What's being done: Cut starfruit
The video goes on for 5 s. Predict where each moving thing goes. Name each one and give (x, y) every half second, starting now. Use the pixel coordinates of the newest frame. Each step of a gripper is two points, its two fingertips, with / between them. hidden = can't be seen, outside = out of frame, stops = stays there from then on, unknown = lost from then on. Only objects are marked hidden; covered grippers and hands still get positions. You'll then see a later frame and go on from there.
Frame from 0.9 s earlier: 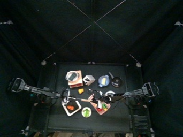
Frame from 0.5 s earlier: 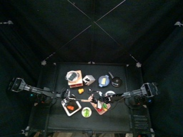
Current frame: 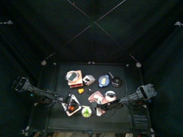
black-handled knife: (82, 106) (81, 108) (81, 110) (80, 111) stops
robot's left gripper: (78, 104)/(77, 107) (78, 109)/(77, 112) (77, 109)/(77, 113) (77, 111)/(76, 114) stops
robot's right gripper: (92, 108)/(92, 108) (91, 113)/(91, 112) (91, 114)/(91, 113) (91, 116)/(91, 115) stops

